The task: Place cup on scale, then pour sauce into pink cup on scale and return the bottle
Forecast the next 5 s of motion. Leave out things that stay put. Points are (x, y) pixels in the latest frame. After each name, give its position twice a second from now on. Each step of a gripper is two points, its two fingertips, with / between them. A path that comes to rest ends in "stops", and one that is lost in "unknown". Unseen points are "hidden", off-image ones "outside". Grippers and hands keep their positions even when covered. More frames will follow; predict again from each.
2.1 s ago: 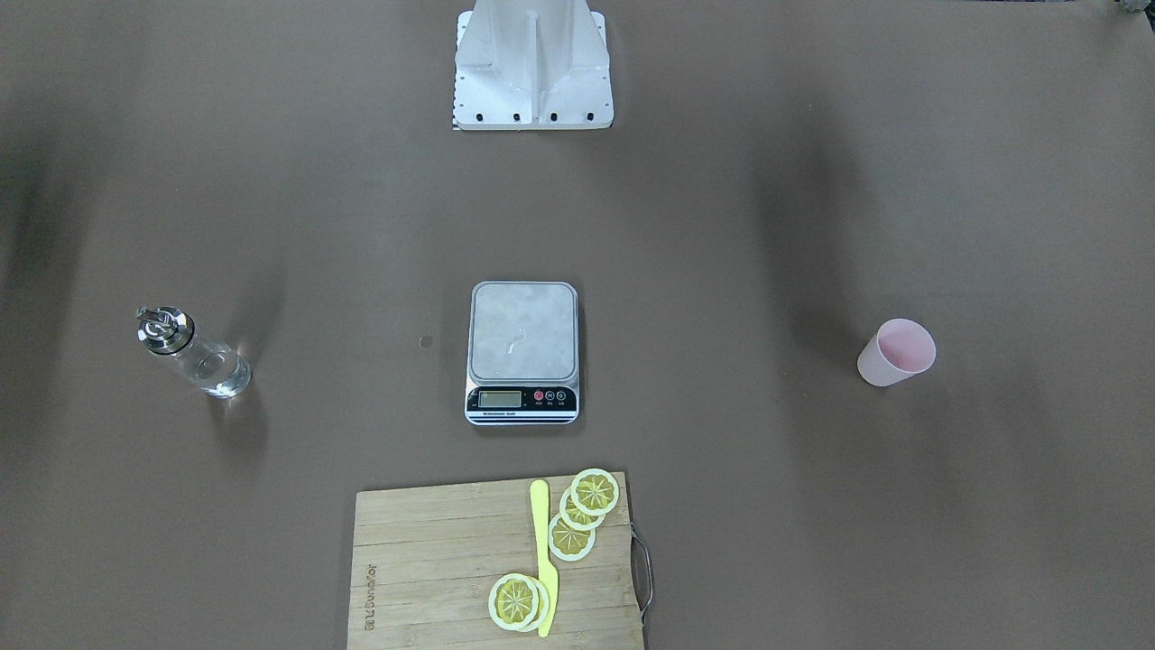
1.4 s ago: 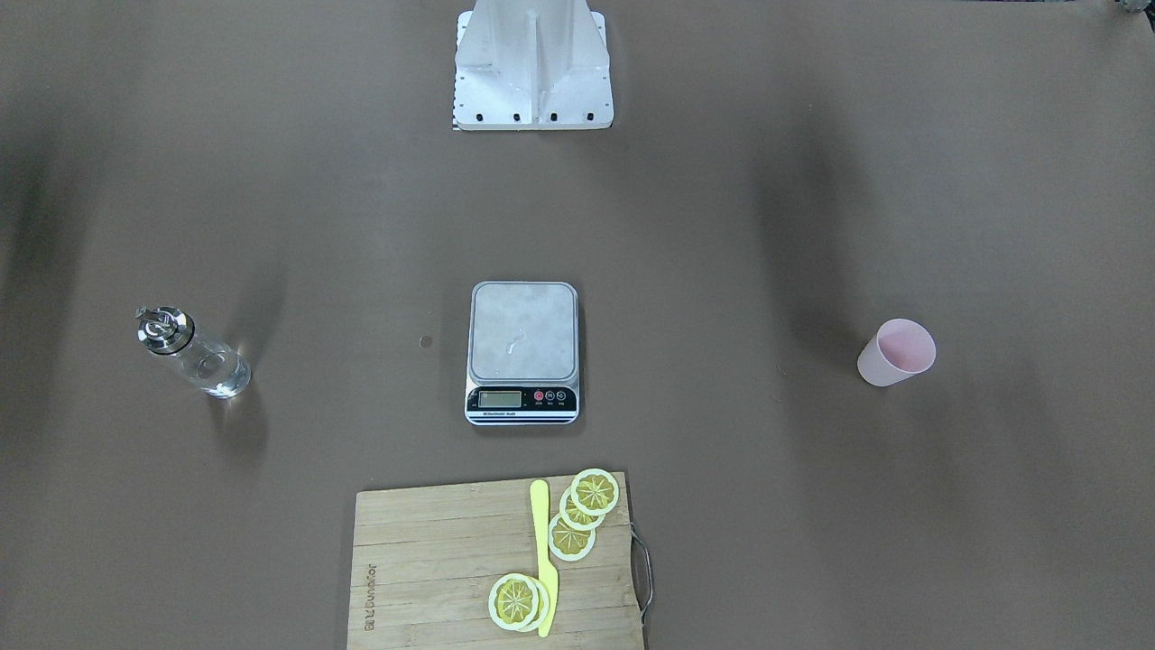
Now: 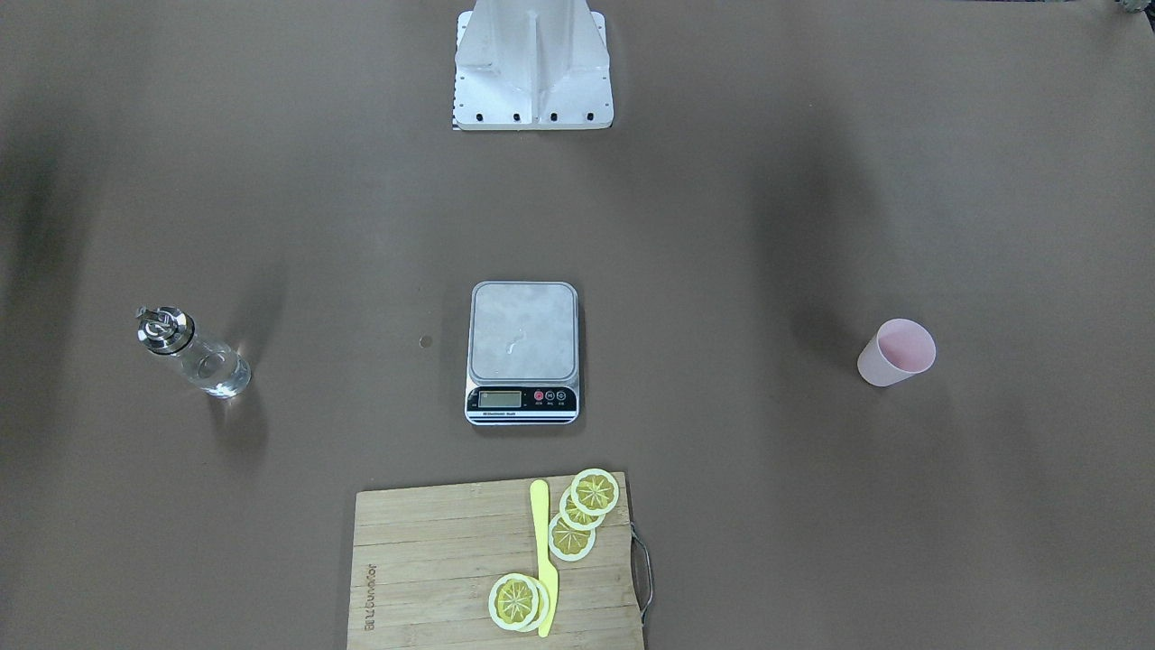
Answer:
robot's left gripper: outside outside outside outside outside (1070, 278)/(1004, 286) (1000, 330)/(937, 339) (973, 332)/(913, 341) (956, 332)/(900, 340) (944, 342)/(907, 347) (917, 345)/(915, 345)

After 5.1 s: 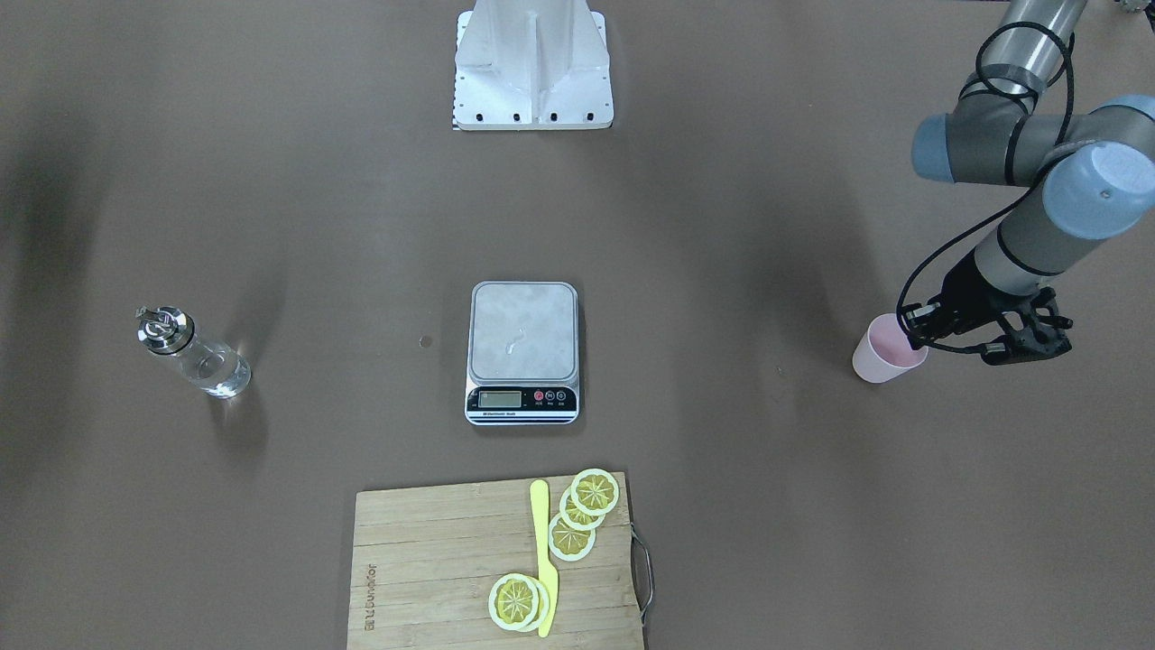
pink cup: (890, 348) (778, 337) (666, 326) (608, 321) (570, 318) (533, 314) (526, 310) stops
robot's left gripper: (914, 343)/(913, 344) (873, 336)/(872, 337) (704, 314)/(702, 315) (590, 309)/(589, 310) (558, 305)/(557, 305) (552, 299)/(551, 299) (549, 295)/(547, 296) (565, 283)/(523, 303) (605, 259)/(544, 285) (657, 251)/(598, 278) (697, 243)/(638, 269)

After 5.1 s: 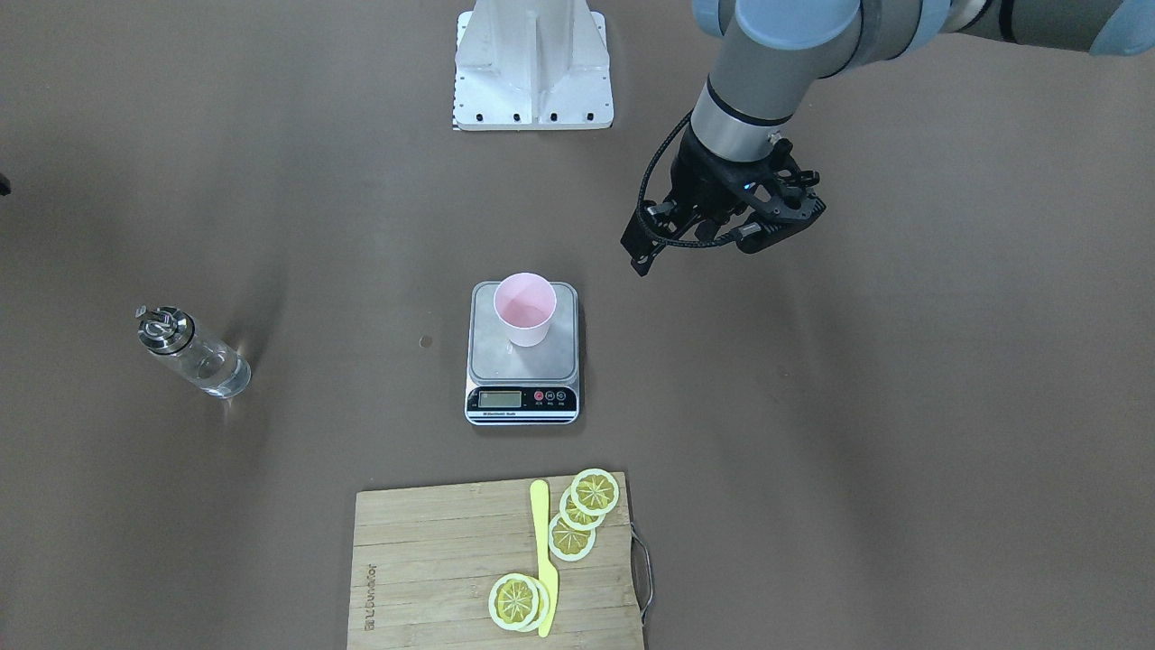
robot's left gripper: (700, 242)/(641, 268) (706, 244)/(647, 271) (712, 248)/(654, 275) (714, 249)/(657, 276) (716, 251)/(657, 278) stops
robot's right gripper: (5, 192)/outside (97, 198)/(2, 234) (109, 219)/(24, 250) (145, 239)/(63, 266) (174, 274)/(97, 302) (209, 292)/(136, 319) (220, 320)/(149, 349) (226, 337)/(155, 365) (235, 347)/(165, 371) (245, 346)/(176, 369) (245, 351)/(176, 373)

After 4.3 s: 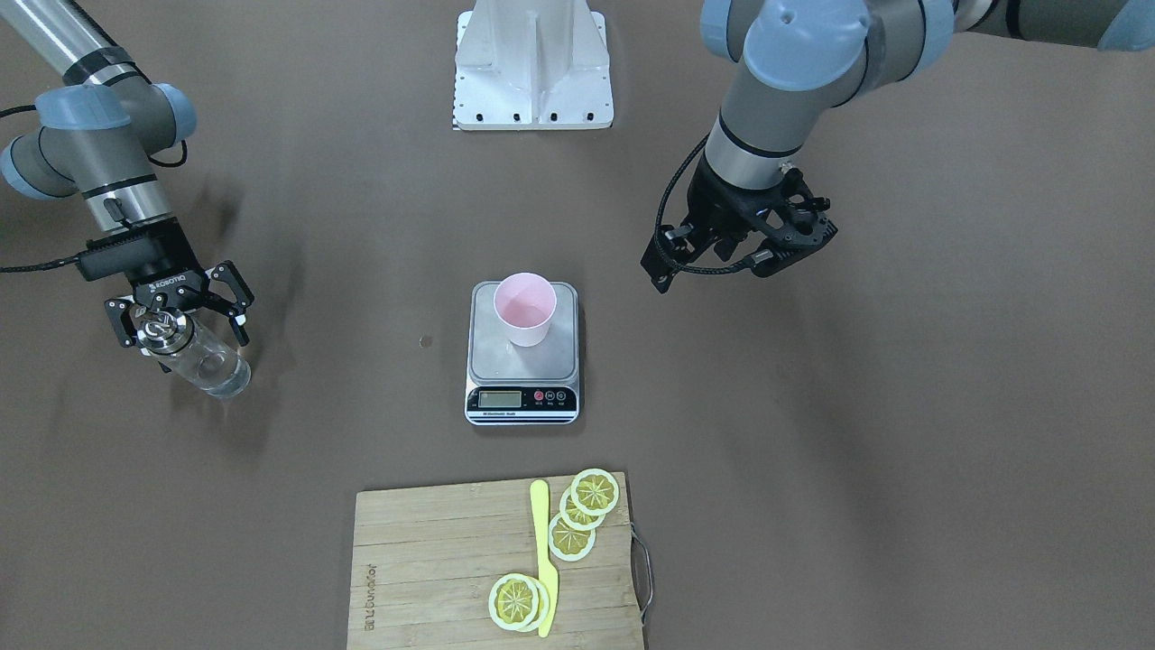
clear glass bottle with metal spout: (197, 354) (197, 354) (197, 354) (199, 354) (203, 355) (216, 359) (240, 365) (254, 365) (273, 361) (298, 356) (318, 350)
robot's left gripper: (719, 258)/(661, 286) (719, 258)/(662, 286) (718, 258)/(661, 286) (718, 258)/(661, 286) (719, 258)/(661, 286) (720, 259)/(663, 288) (744, 273)/(683, 299) (817, 301)/(748, 322) (906, 325)/(829, 337) (1006, 344)/(922, 352) (1039, 348)/(953, 355)
robot's right gripper: (243, 346)/(174, 370) (246, 347)/(177, 370) (244, 356)/(176, 377) (241, 364)/(189, 379) (241, 367)/(192, 382) (259, 368)/(209, 385) (279, 377)/(226, 396) (295, 384)/(238, 404) (294, 389)/(233, 405) (318, 382)/(262, 392) (365, 363)/(315, 369)

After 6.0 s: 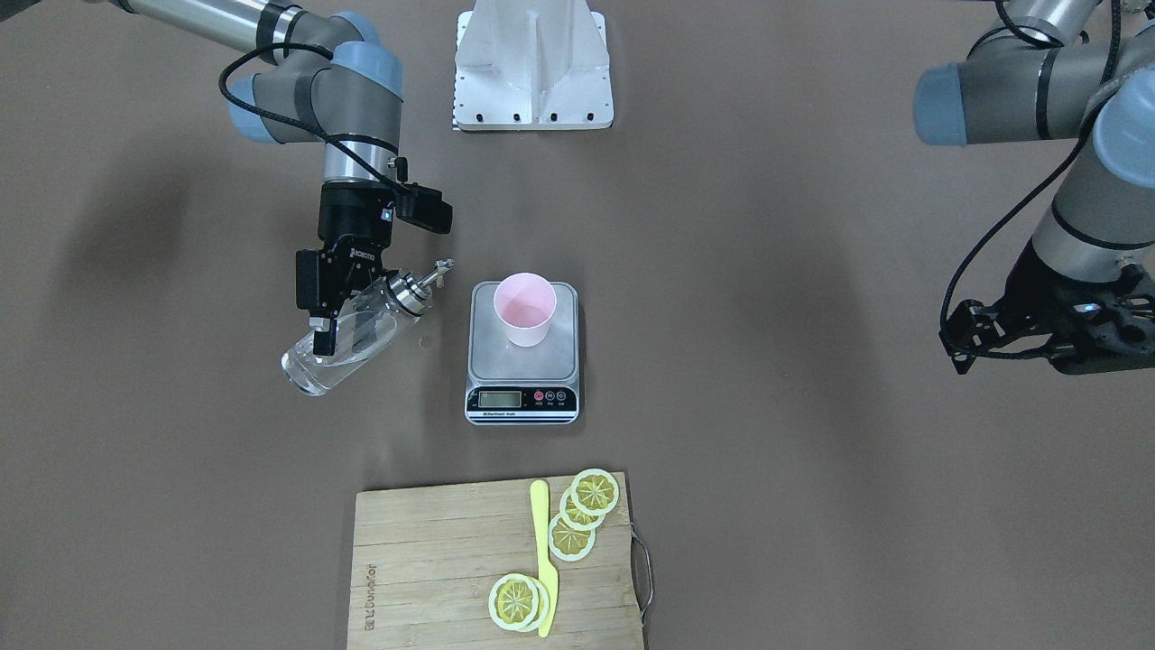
clear glass bottle with metal spout: (356, 338) (369, 334) (382, 334) (392, 338) (400, 341) (404, 340) (407, 338) (408, 336) (409, 334) (415, 336) (421, 339)
robot's left gripper: (1045, 359)/(960, 366) (1052, 361)/(967, 370) (1054, 362)/(969, 371) (1057, 364)/(972, 373) (1057, 374)/(973, 383) (1057, 376)/(973, 385) stops
robot's right gripper: (360, 360)/(324, 359) (375, 351)/(346, 347) (375, 358)/(351, 353) (385, 367)/(366, 361) (389, 368)/(376, 362) (390, 367)/(381, 359) (387, 365)/(384, 356) (385, 363)/(384, 353) (391, 362)/(386, 351) (400, 365)/(383, 354) (420, 366)/(393, 360)

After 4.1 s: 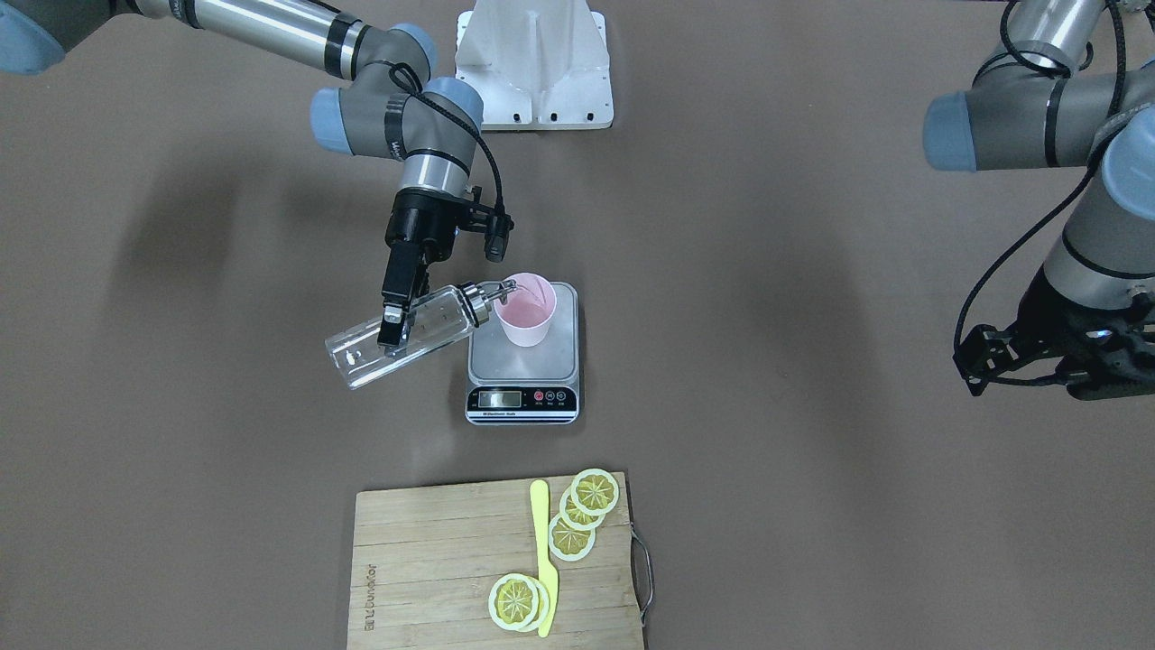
clear glass bottle with metal spout: (410, 334) (416, 337) (422, 340) (395, 352) (359, 362) (315, 370) (272, 377) (221, 387) (167, 397) (131, 405) (113, 409)
robot's left gripper: (1058, 379)/(974, 388) (1062, 381)/(977, 390) (1064, 382)/(979, 391) (1063, 383)/(977, 392) (1062, 382)/(976, 391) (1063, 380)/(977, 389) (1076, 375)/(991, 386) (1135, 363)/(1047, 366) outside/(1108, 342) stops
robot's right gripper: (393, 362)/(385, 351) (403, 365)/(384, 355) (423, 367)/(393, 362) (406, 382)/(368, 381) (371, 390)/(321, 393) (322, 401)/(264, 407) (302, 408)/(239, 414) (246, 409)/(182, 415) (195, 420)/(133, 423) (168, 433)/(110, 433) (149, 434)/(92, 433)

